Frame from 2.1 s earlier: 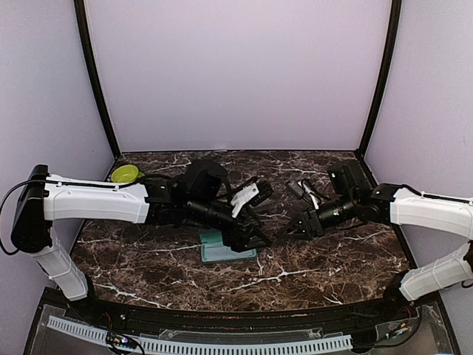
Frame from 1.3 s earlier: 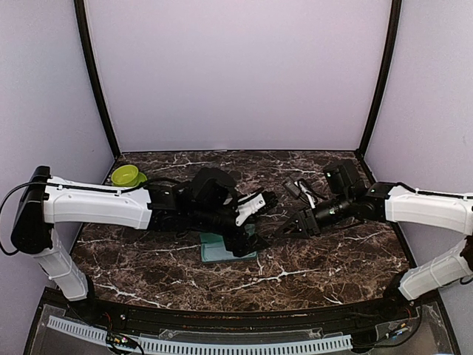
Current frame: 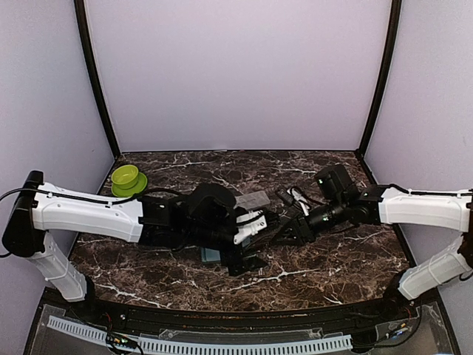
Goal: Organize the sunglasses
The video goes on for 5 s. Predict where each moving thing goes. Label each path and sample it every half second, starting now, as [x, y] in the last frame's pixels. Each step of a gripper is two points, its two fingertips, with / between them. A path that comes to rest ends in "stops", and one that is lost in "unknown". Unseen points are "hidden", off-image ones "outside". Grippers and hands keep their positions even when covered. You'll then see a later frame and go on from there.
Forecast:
brown sunglasses: [262, 242] [247, 247] [248, 246] [248, 247] [250, 248] [253, 245] [255, 244] stops
robot's left gripper: [256, 228]/[265, 263] [232, 219]/[242, 250] [233, 233]/[238, 271] [231, 241]/[229, 279] [234, 232]/[241, 268] [250, 238]/[261, 268] [247, 243]/[255, 264] [248, 239]/[255, 257] [250, 241]/[255, 253] stops
robot's right gripper: [273, 242]/[277, 236] [260, 246]/[265, 244] [254, 245]/[260, 248] [255, 248]/[261, 253] [256, 248]/[262, 252] [256, 245]/[263, 248] stops

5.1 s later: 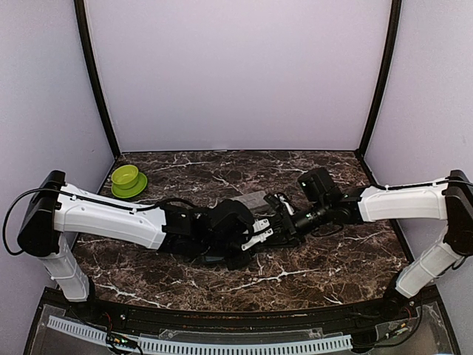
brown sunglasses: [256, 243] [256, 236] [232, 225] [223, 218] [226, 215] [228, 214] [232, 217] [231, 218] [230, 219] [230, 221] [238, 221]
robot's left gripper: [252, 243]/[256, 250] [242, 243]/[246, 249] [229, 230]/[233, 234] [228, 212]/[232, 213] [233, 207]/[238, 208] [230, 209]/[236, 209] [234, 213]/[240, 214] [233, 211]/[239, 213] [231, 213]/[238, 215] [229, 214]/[237, 217] [225, 212]/[241, 218]
robot's right gripper: [257, 242]/[265, 246] [265, 236]/[275, 240] [269, 226]/[280, 225] [246, 233]/[262, 229] [229, 231]/[249, 226] [234, 218]/[254, 214] [221, 181]/[246, 182] [224, 188]/[244, 190] [223, 194]/[240, 196] [222, 196]/[236, 198] [231, 199]/[244, 198]

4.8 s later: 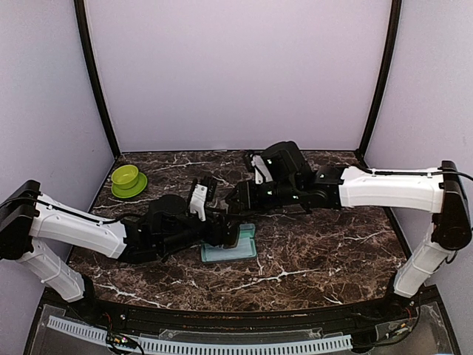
brown sunglasses: [233, 223] [250, 219] [240, 233] [232, 242] [237, 244] [232, 245] stops
robot's left gripper: [226, 212]/[242, 218] [198, 199]/[217, 204] [170, 178]/[191, 176] [149, 175]/[170, 170] [149, 176]/[170, 171] [150, 179]/[170, 174] [149, 180]/[170, 175] stops
robot's right gripper: [228, 199]/[241, 200] [235, 200]/[247, 193] [222, 239]/[228, 224] [213, 247]/[214, 231] [220, 252]/[220, 236] [215, 253]/[214, 238] [215, 257]/[213, 242] [214, 259]/[212, 243] [214, 260]/[211, 245] stops

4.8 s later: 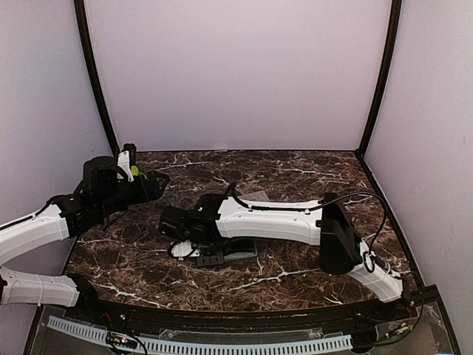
robot's left gripper: [148, 182]/[168, 177] [148, 183]/[168, 178] [153, 191]/[173, 188] [170, 237]/[193, 245] [185, 249]/[208, 265] [197, 245]/[219, 262] [196, 245]/[215, 260] stops
robot's right gripper: [213, 263]/[211, 244] [210, 265]/[209, 246] [218, 251]/[222, 228] [256, 241]/[270, 221] [259, 248]/[275, 232] [258, 247]/[274, 232] [258, 248]/[274, 232] [258, 250]/[274, 234] [254, 257]/[269, 242] [253, 259]/[267, 246] [251, 255]/[264, 244]

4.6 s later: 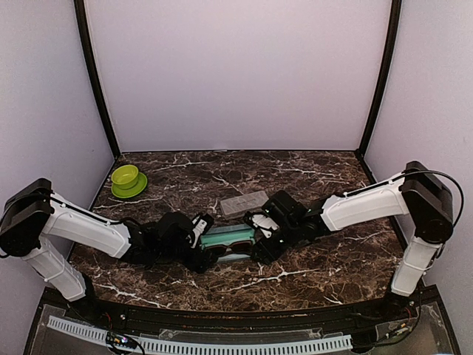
robot's left gripper: [199, 246]/[217, 259] [198, 246]/[216, 258] [198, 246]/[216, 258] [198, 244]/[217, 257] [195, 233]/[216, 245] [203, 213]/[218, 216] [220, 219]/[230, 221] [223, 225]/[231, 227] [223, 227]/[232, 230] [223, 232]/[232, 236] [220, 248]/[229, 252]
robot's right gripper: [252, 258]/[266, 246] [251, 255]/[263, 244] [251, 254]/[262, 244] [249, 255]/[262, 244] [250, 243]/[264, 231] [248, 218]/[259, 214] [245, 221]/[255, 219] [245, 225]/[252, 224] [244, 227]/[251, 225] [244, 233]/[251, 229] [247, 243]/[254, 239]

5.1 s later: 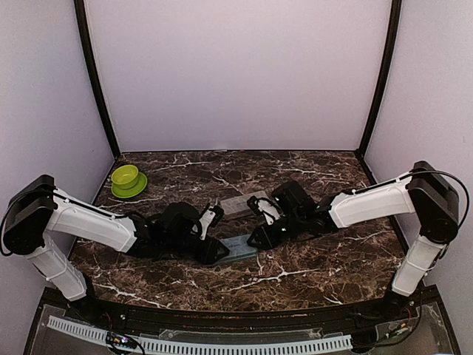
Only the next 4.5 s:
robot's left gripper: [220, 248]/[229, 253] [209, 234]/[230, 249] [198, 239]/[220, 257] [189, 252]/[209, 267] [196, 250]/[213, 261] [194, 242]/[215, 255] [164, 197]/[191, 202] [135, 165]/[163, 164] [120, 171]/[148, 171] [121, 171]/[149, 171]
robot's right gripper: [248, 244]/[255, 240] [253, 245]/[267, 238] [262, 245]/[281, 237] [257, 254]/[274, 246] [249, 254]/[259, 247] [250, 251]/[265, 242] [302, 191]/[328, 187] [321, 161]/[350, 162] [337, 163]/[367, 165] [338, 161]/[368, 163]

